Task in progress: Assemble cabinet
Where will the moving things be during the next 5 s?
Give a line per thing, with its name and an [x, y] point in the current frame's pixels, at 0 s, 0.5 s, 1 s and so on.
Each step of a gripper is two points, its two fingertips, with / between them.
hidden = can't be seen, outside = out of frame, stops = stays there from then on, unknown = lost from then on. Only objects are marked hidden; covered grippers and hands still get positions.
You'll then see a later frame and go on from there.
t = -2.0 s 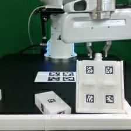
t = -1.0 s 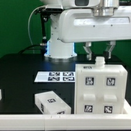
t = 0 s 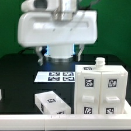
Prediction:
white rectangular cabinet top: [52, 105] [52, 105] [52, 105] [53, 105] [53, 105] [51, 105] [44, 92] [44, 77] [53, 67] [77, 49] [92, 44]
gripper: [47, 62]/[75, 59] [44, 66]/[72, 64] [32, 83]/[60, 79] [35, 96]/[61, 93] [33, 105]/[60, 102] [35, 105]/[57, 102] [30, 96]/[49, 95] [36, 64]/[56, 63] [40, 66]/[60, 65] [66, 46]/[86, 45] [76, 45]/[96, 44]

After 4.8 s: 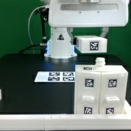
white cabinet body with doors: [101, 92] [101, 92] [101, 92] [101, 92] [99, 92] [98, 92] [96, 91] [92, 91] [86, 91] stops
white rectangular cabinet top: [91, 44] [93, 44] [98, 49] [102, 51] [101, 51] [100, 52] [99, 55] [93, 55] [84, 56] [83, 57] [83, 57]
gripper: [76, 45]/[97, 44] [78, 44]/[99, 45] [82, 48]/[103, 49] [86, 53]/[107, 54] [88, 54]/[109, 55] [84, 55]/[106, 57] [85, 57]/[106, 59] [81, 57]/[103, 58] [77, 57]/[98, 59] [77, 57]/[98, 60] [71, 53]/[101, 56]

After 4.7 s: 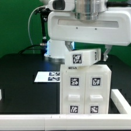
white cabinet body with doors: [85, 91] [85, 91] [85, 91] [85, 91] [85, 91] [84, 90] [86, 90] [88, 91] [89, 91] [91, 92] [93, 92]
white rectangular cabinet top: [83, 57] [83, 58] [82, 58] [82, 58] [82, 58] [81, 58] [84, 58] [87, 58] [89, 58] [90, 59] [94, 60]
gripper: [76, 57]/[99, 60] [66, 51]/[97, 53] [66, 52]/[97, 54] [74, 54]/[104, 56] [67, 54]/[97, 57] [71, 55]/[92, 56] [75, 54]/[94, 57] [80, 54]/[94, 58] [87, 54]/[91, 59] [93, 55]/[89, 60] [100, 56]/[90, 61]

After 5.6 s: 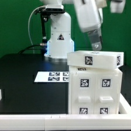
white cabinet body with doors: [95, 92] [95, 92] [95, 92] [95, 92] [95, 92] [95, 92] [96, 92] [96, 92] [98, 92] [101, 92] [103, 92]
white rectangular cabinet top: [95, 60] [95, 60] [95, 60] [95, 60] [95, 60] [96, 60] [97, 60] [99, 61] [97, 61] [102, 61] [105, 61]
gripper: [100, 48]/[94, 54] [92, 44]/[104, 47] [83, 42]/[114, 42] [82, 45]/[115, 43] [82, 50]/[111, 46] [83, 58]/[105, 53] [85, 58]/[104, 55] [85, 57]/[108, 57] [87, 57]/[108, 58] [95, 57]/[107, 59] [101, 57]/[107, 59]

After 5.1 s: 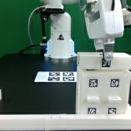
gripper: [101, 57]/[107, 59] [100, 48]/[121, 49] [93, 50]/[127, 49] [91, 51]/[125, 49] [97, 48]/[122, 45] [97, 49]/[113, 47] [102, 56]/[103, 52] [100, 62]/[106, 55] [98, 63]/[105, 59] [94, 62]/[108, 60] [90, 61]/[113, 61]

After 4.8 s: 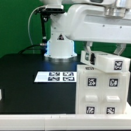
white rectangular cabinet top: [105, 61] [101, 62] [102, 62] [105, 62] [104, 63] stops
gripper: [91, 61]/[111, 61] [91, 61]/[114, 62] [94, 60]/[111, 64] [100, 60]/[110, 65] [108, 61]/[103, 66] [109, 61]/[104, 67] [107, 53]/[121, 55] [99, 52]/[129, 52] [95, 51]/[130, 50] [94, 53]/[126, 50] [91, 55]/[116, 50]

